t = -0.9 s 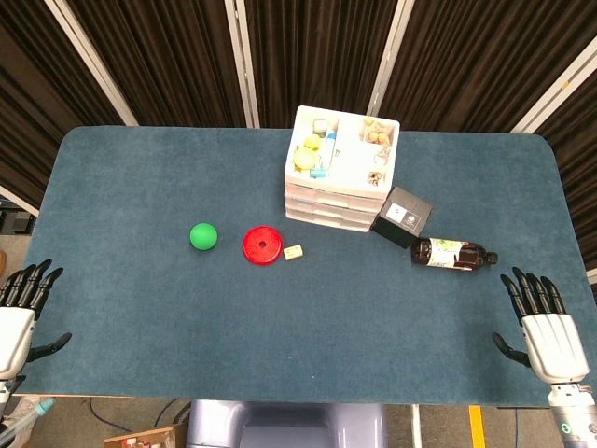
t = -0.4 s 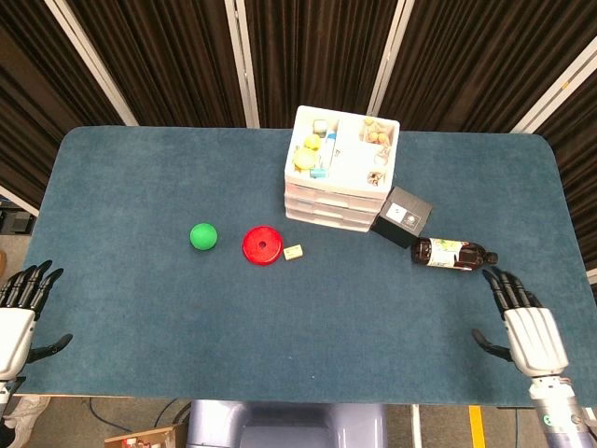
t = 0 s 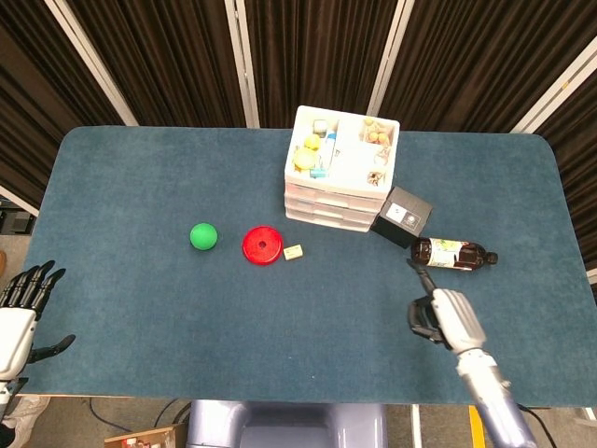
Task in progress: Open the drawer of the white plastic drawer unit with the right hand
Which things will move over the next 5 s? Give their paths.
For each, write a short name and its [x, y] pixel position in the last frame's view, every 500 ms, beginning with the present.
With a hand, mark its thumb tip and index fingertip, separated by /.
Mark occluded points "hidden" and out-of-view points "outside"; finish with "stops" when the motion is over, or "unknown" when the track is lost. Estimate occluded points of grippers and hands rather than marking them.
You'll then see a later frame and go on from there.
translucent plastic drawer: [336, 183] [336, 183] [336, 183] [336, 183] [336, 183] [334, 185] [328, 192] [324, 199] stops
right robot hand: [412, 326]/[409, 259] [336, 285]/[337, 241] [323, 261]/[328, 225] [316, 249]/[325, 217] [316, 241]/[320, 213] [314, 253]/[312, 212] [309, 269]/[303, 218] [306, 284]/[299, 231] [300, 279]/[293, 242] [323, 270]/[320, 226] [338, 257]/[335, 226]

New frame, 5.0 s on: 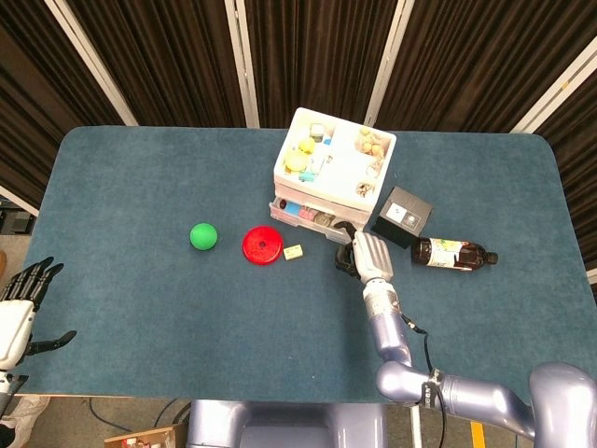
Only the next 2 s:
white plastic drawer unit: [332, 175] [330, 175] [326, 189] stops
translucent plastic drawer: [324, 200] [317, 214] [312, 231] [311, 236] [311, 239]
right robot hand: [338, 257]/[335, 226] [333, 259]/[329, 240] [336, 276]/[331, 258] [326, 289]/[331, 251] [321, 297]/[331, 247]

